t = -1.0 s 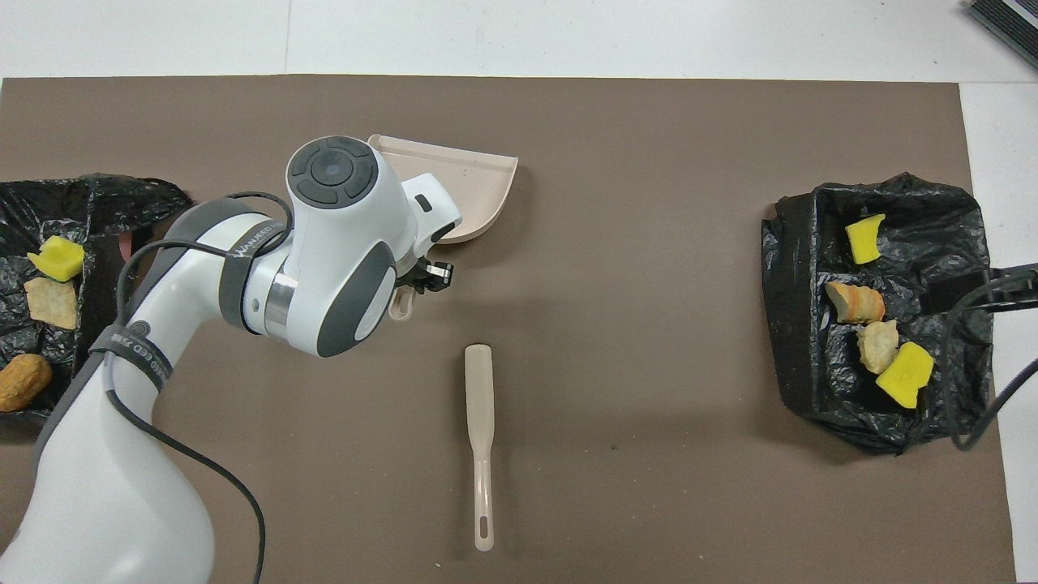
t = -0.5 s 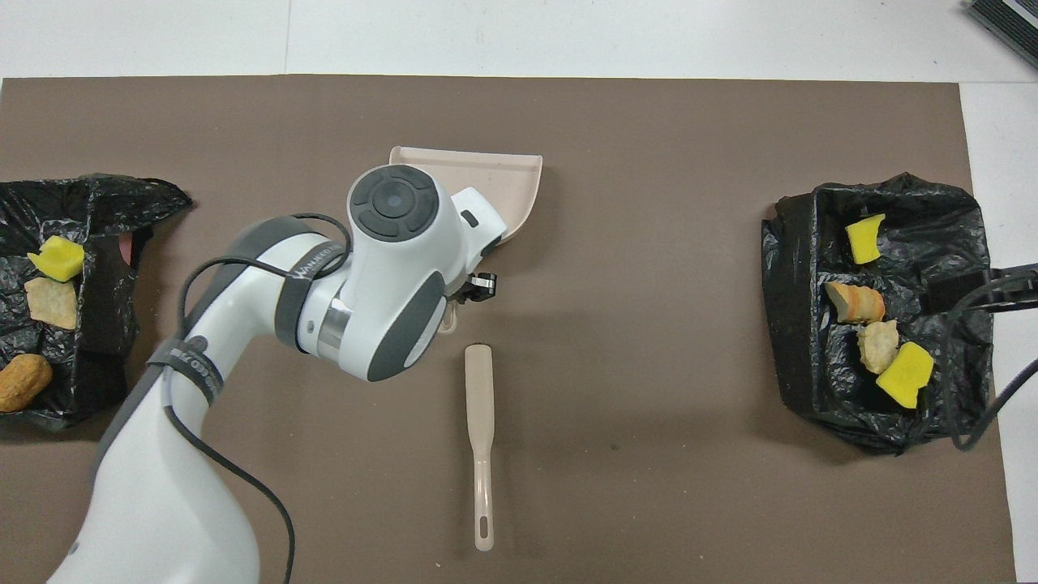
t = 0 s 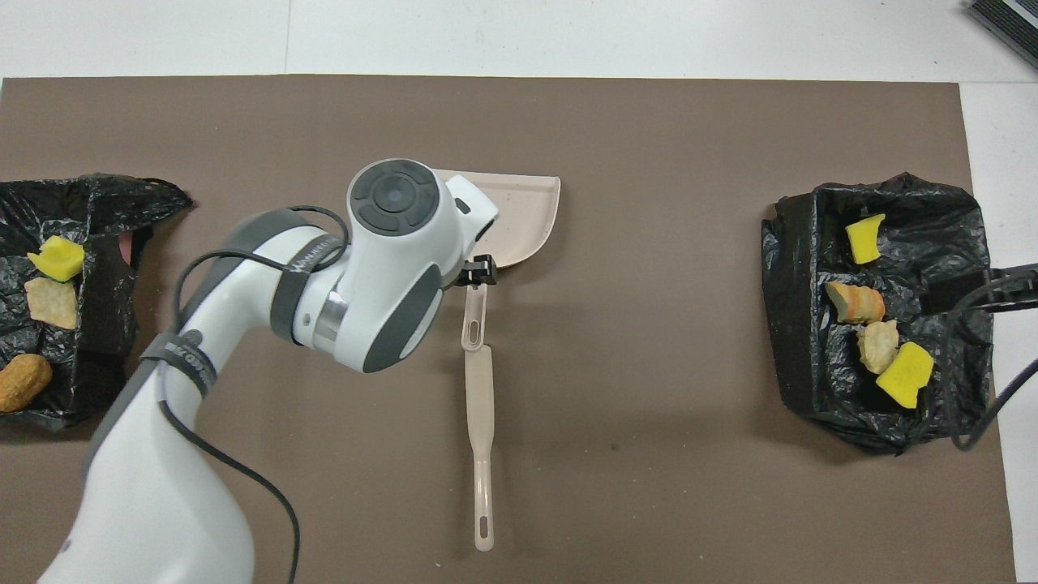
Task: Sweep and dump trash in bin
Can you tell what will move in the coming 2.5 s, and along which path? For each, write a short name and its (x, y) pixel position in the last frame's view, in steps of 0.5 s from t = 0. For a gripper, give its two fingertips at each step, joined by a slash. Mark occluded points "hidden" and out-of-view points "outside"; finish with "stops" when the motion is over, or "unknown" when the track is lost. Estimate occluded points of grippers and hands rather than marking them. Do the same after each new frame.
robot's left gripper: (473, 281)/(412, 282) (354, 227)/(287, 233) (223, 206)/(151, 210) (104, 214)/(29, 221) (138, 238)/(57, 239) (111, 265)/(25, 265)

